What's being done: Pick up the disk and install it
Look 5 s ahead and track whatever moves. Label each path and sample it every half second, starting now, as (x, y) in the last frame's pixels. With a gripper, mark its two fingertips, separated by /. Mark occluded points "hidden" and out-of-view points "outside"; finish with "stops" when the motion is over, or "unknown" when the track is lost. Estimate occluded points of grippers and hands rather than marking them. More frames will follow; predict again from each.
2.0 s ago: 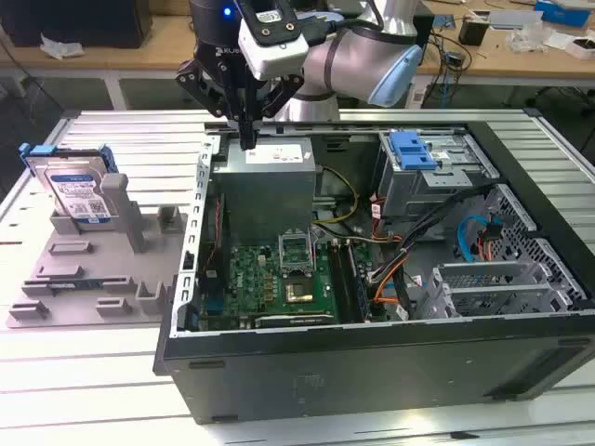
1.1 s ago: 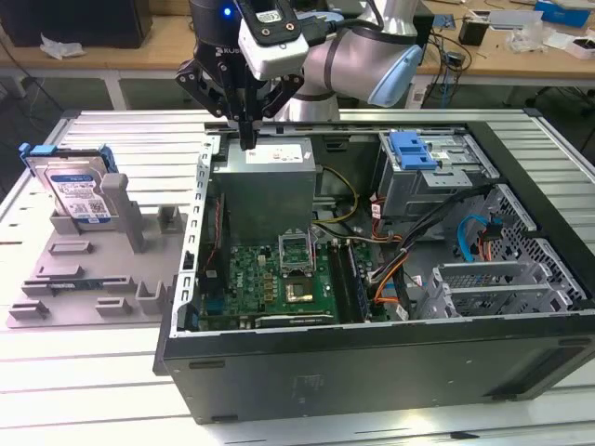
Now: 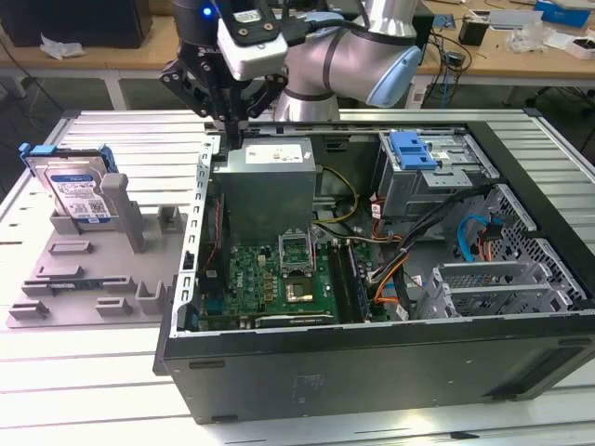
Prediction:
gripper: (229, 147)/(228, 147) (211, 146)/(211, 146) (194, 145)/(194, 145) (180, 143)/(180, 143) (165, 142)/(164, 142) (151, 140)/(151, 140) (135, 138)/(135, 138) (118, 136)/(118, 136) (105, 134)/(104, 134) (87, 131)/(86, 131) (73, 130)/(73, 130)

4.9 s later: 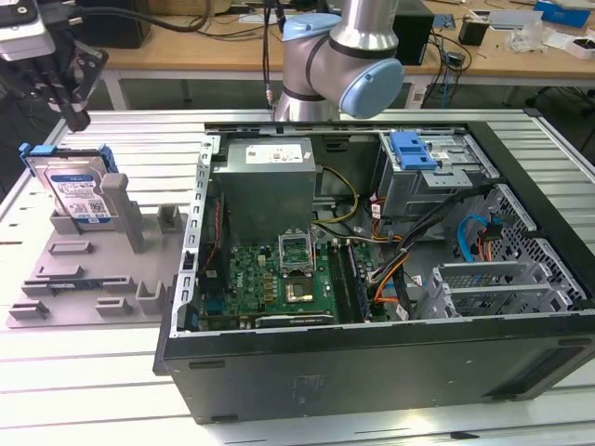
gripper: (76, 130)/(75, 130) (62, 128)/(61, 128) (48, 125)/(48, 125) (42, 123)/(42, 123) (42, 123)/(42, 123) (43, 123)/(42, 123) (43, 123)/(42, 123) (43, 123)/(42, 123) (44, 121)/(44, 121) (44, 122)/(43, 122) (47, 122)/(39, 123)

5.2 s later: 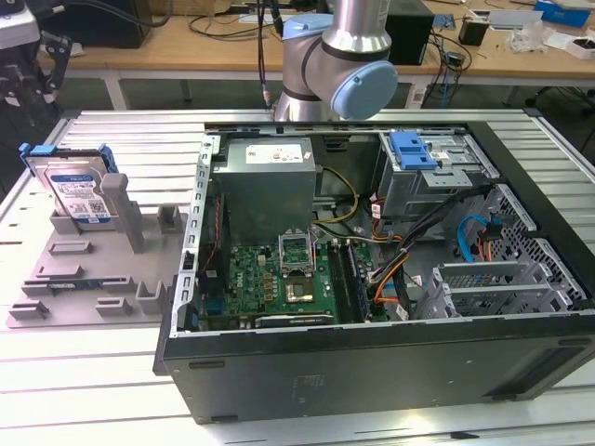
gripper: (49, 122)/(36, 124) (58, 120)/(25, 125) (56, 119)/(23, 126) (54, 119)/(22, 128) (53, 118)/(22, 130) (52, 118)/(23, 131) (50, 118)/(23, 132) (48, 118)/(24, 133) stops

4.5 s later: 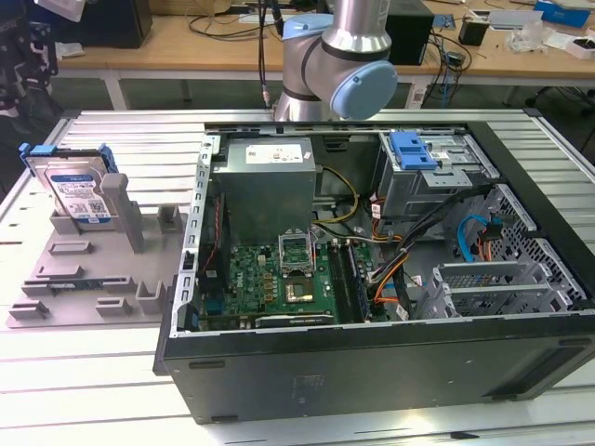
gripper: (46, 118)/(26, 134) (44, 119)/(27, 135) (42, 119)/(29, 136) (42, 119)/(29, 136) (42, 119)/(30, 136) (44, 121)/(32, 137) (45, 121)/(33, 138) (46, 122)/(33, 138) (43, 124)/(31, 140) (46, 126)/(33, 142) (47, 126)/(35, 143)

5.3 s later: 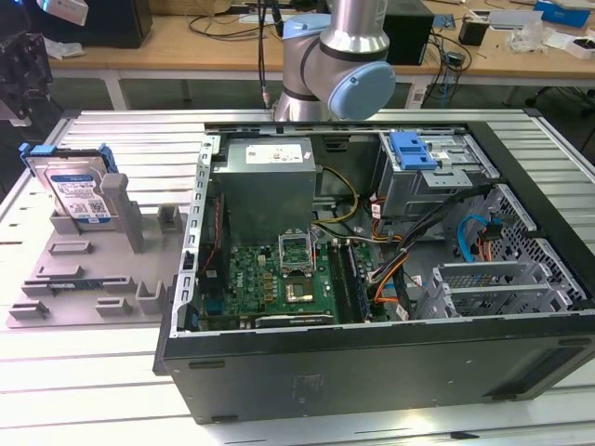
gripper: (46, 127)/(35, 143) (46, 127)/(35, 143) (47, 128)/(36, 145) (48, 130)/(37, 146) (48, 131)/(37, 148) (49, 134)/(38, 150) (49, 136)/(38, 153) (49, 139)/(39, 156) (50, 141)/(40, 158) stops

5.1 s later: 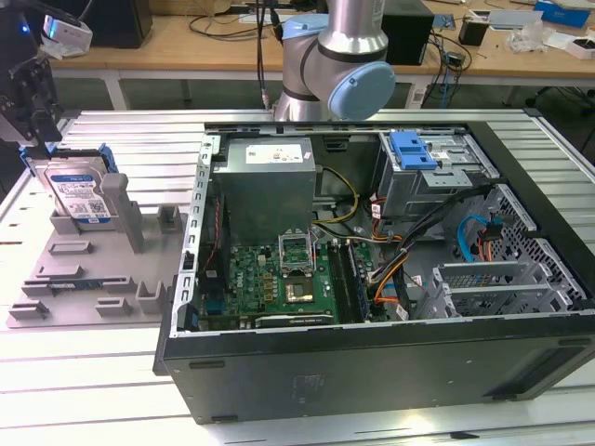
gripper: (51, 145)/(41, 162) (51, 147)/(41, 163) (51, 149)/(42, 166) (52, 151)/(43, 168) (53, 153)/(44, 170) (54, 156)/(45, 172) (55, 158)/(46, 175) (56, 160)/(47, 177) stops

